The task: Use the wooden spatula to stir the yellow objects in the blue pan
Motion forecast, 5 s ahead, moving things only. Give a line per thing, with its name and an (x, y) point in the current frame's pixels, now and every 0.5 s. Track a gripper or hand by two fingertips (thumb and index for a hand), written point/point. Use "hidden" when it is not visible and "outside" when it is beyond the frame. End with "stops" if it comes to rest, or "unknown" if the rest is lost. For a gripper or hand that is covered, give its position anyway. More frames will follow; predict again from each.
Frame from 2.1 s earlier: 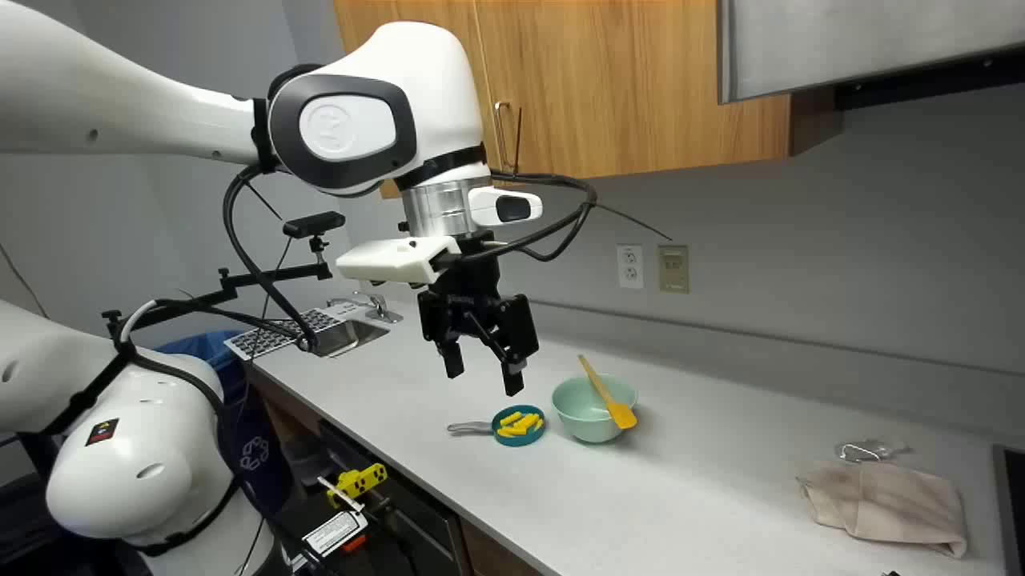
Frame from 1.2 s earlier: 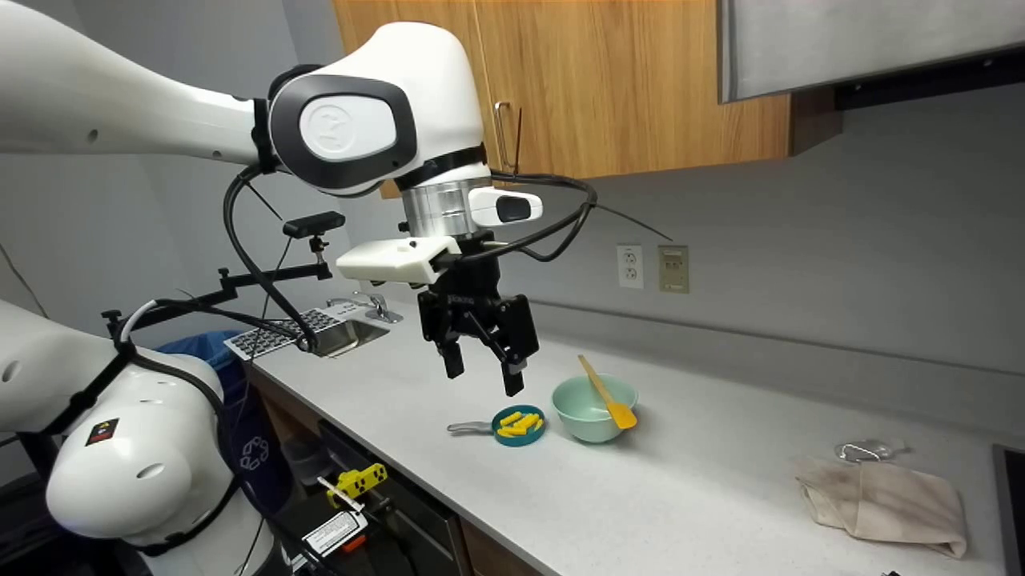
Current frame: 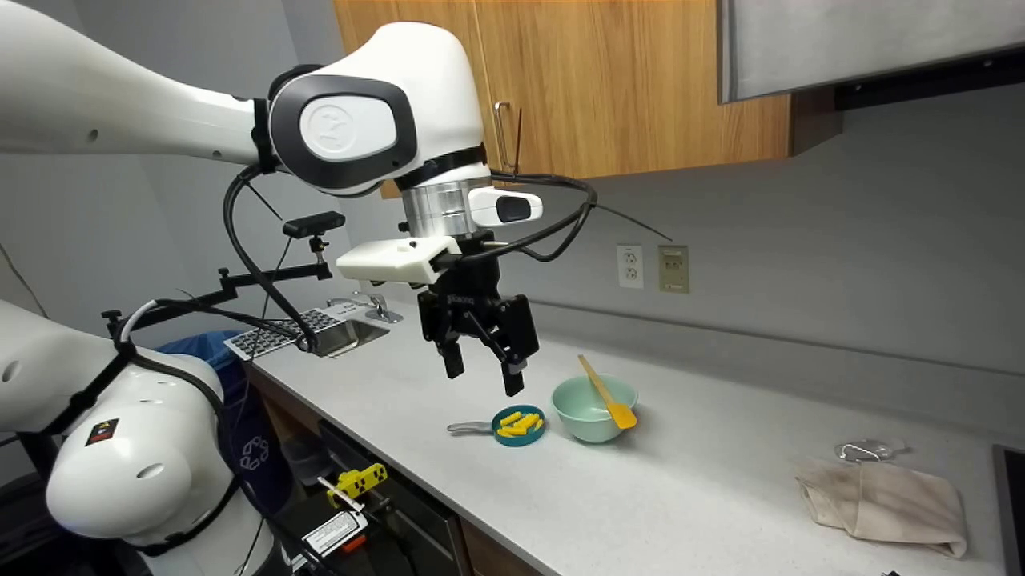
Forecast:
human hand: outside outside (24, 533)/(20, 549) (40, 524)/(36, 544) (24, 537)/(20, 557) (19, 536)/(16, 554) outside (5, 550)/(3, 565) (49, 444)/(58, 454) (65, 420)/(77, 430) (61, 409)/(73, 417)
gripper: (514, 393)/(459, 377) (514, 393)/(459, 377) (514, 393)/(459, 377) (510, 393)/(456, 379) (505, 396)/(453, 383) (519, 386)/(467, 380) (523, 361)/(474, 361) (522, 359)/(474, 361) (532, 368)/(484, 368) (569, 357)/(521, 359) (580, 360)/(536, 361)

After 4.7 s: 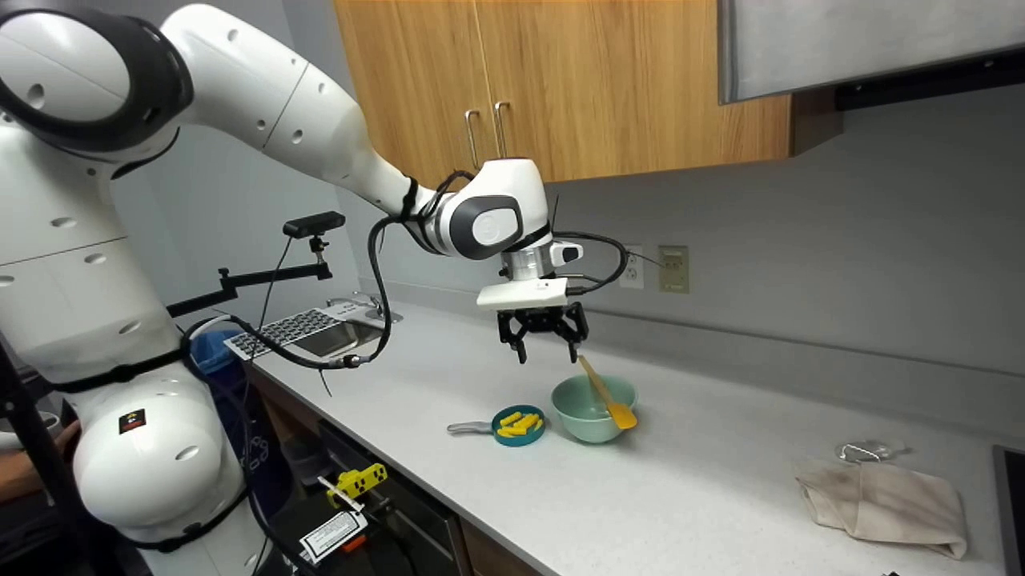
gripper: (573, 361)/(526, 362) (580, 360)/(537, 361) (579, 362)/(536, 363) (585, 367)/(541, 366) (594, 367)/(552, 365) (594, 374)/(552, 371) (603, 362)/(561, 363) (603, 357)/(563, 360) (601, 360)/(563, 363) (607, 364)/(571, 366) (602, 374)/(577, 375)

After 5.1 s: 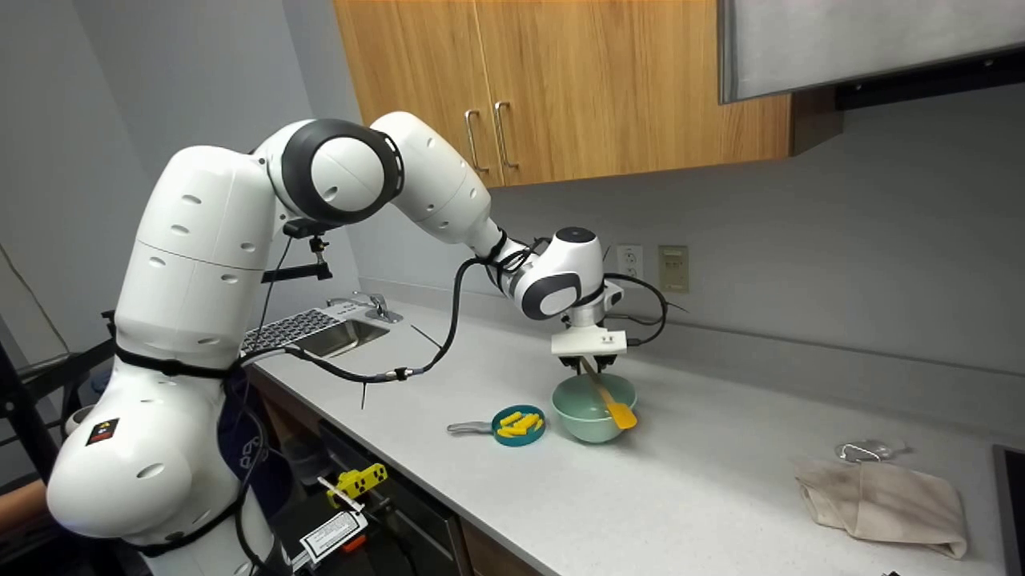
wooden spatula with yellow head: (610, 398) (592, 398) (592, 388) (577, 379) (554, 378) (523, 385) (500, 387) stops
human hand: outside outside (64, 407)/(91, 392) (42, 387)/(64, 394) (29, 377)/(50, 396) (24, 376)/(48, 397) (28, 376)/(54, 398) (50, 392)/(75, 402) (64, 399)/(89, 400) (70, 398)/(94, 395) (63, 397)/(89, 390)
gripper: (599, 376)/(580, 377) (592, 376)/(585, 377) (593, 365)/(586, 366) (585, 357)/(578, 358) (551, 351)/(544, 352) (525, 364)/(518, 365) (496, 357)/(490, 357) (487, 351)/(481, 351) (483, 358)/(478, 359) (477, 356)/(472, 357) (473, 349)/(468, 349)

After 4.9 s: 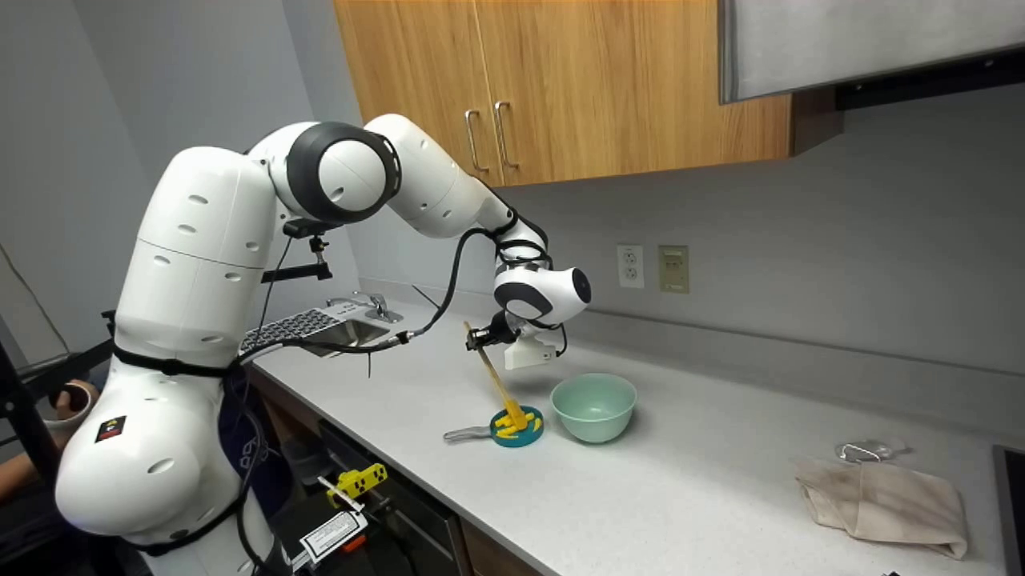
gripper: (472, 349)/(467, 350) (482, 354)/(477, 354) (488, 357)/(483, 358) (489, 348)/(484, 348) (492, 337)/(487, 337) (495, 336)/(489, 336) (499, 338)/(494, 338) (505, 344)/(499, 344) (496, 345)/(490, 345) (489, 337)/(483, 337) (487, 331)/(482, 332)

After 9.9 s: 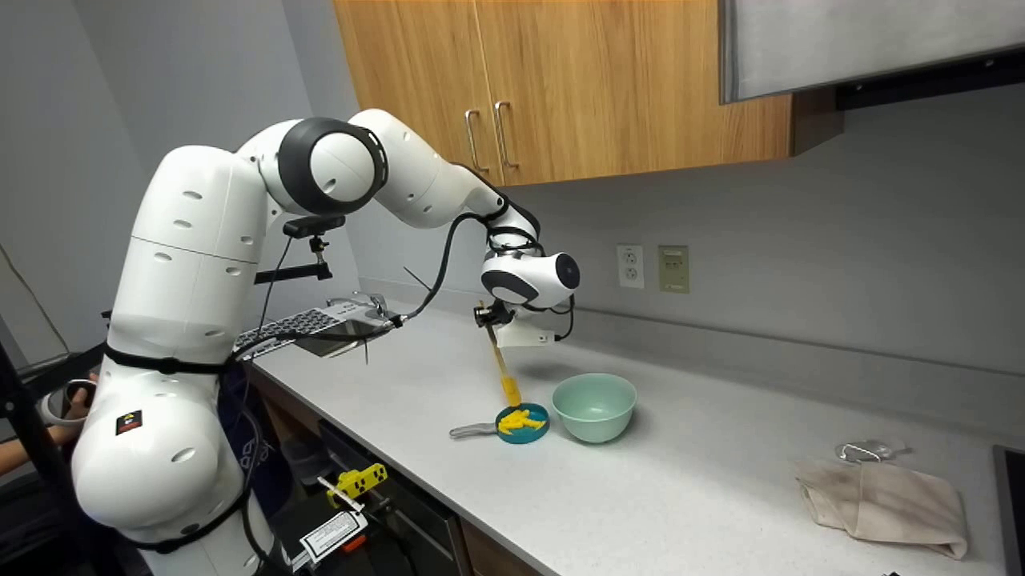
wooden spatula with yellow head: (501, 363) (503, 372) (511, 374) (519, 375) (527, 376) (534, 377) (540, 377) (541, 376) (537, 373) (534, 378) (532, 393)
small blue pan with grey handle: (511, 424) (511, 424) (518, 424) (525, 424) (531, 424) (535, 426) stops
yellow food pieces: (519, 422) (519, 422) (526, 422) (533, 422) (539, 423) (543, 424) stops
human hand: (79, 392)/(95, 374) outside outside outside (63, 388)/(89, 377) (61, 389)/(85, 379) (59, 391)/(81, 381) (47, 399)/(67, 392) (29, 411)/(46, 409) (15, 419)/(29, 423) (6, 422)/(15, 434)
gripper: (485, 327)/(479, 327) (489, 330)/(484, 329) (496, 331)/(491, 331) (502, 335)/(497, 335) (504, 335)/(499, 335) (506, 337)/(501, 338) (519, 339)/(513, 339) (517, 332)/(511, 333) (513, 332)/(508, 333) (502, 348)/(497, 348) (497, 365)/(490, 366)

